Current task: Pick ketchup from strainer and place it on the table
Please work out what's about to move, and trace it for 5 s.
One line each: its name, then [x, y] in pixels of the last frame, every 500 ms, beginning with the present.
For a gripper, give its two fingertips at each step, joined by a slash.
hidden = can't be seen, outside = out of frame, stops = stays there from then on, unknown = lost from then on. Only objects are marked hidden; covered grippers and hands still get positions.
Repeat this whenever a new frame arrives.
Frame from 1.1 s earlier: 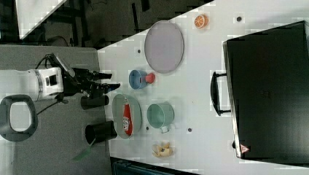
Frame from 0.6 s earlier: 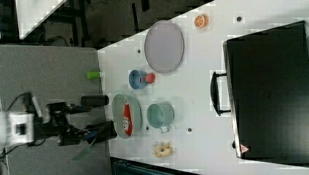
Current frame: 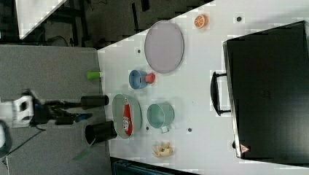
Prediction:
red ketchup bottle: [127, 118] [127, 118] [127, 118] [127, 118] [127, 118] [127, 118] [122, 119] [115, 119] [113, 105] [110, 90] [121, 80]
black robot gripper: [83, 104]/[92, 116] [85, 118]/[91, 124] [90, 128]/[92, 130] [111, 127]/[113, 128] [127, 127]/[130, 127] [127, 125]/[131, 126] [122, 127]/[126, 127] [114, 129]/[120, 129] [111, 115]/[117, 117] [108, 102]/[114, 103] [119, 92]/[125, 94]

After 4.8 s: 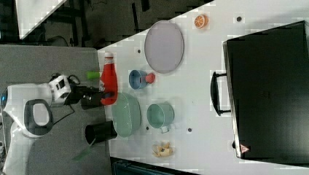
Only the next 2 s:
red ketchup bottle: [109, 81] [140, 78] [161, 83] [178, 90] [193, 96]
black robot gripper: [107, 93]/[113, 95] [137, 91]/[143, 93] [156, 95]/[162, 97] [171, 102]/[176, 104] [184, 107]/[188, 110]

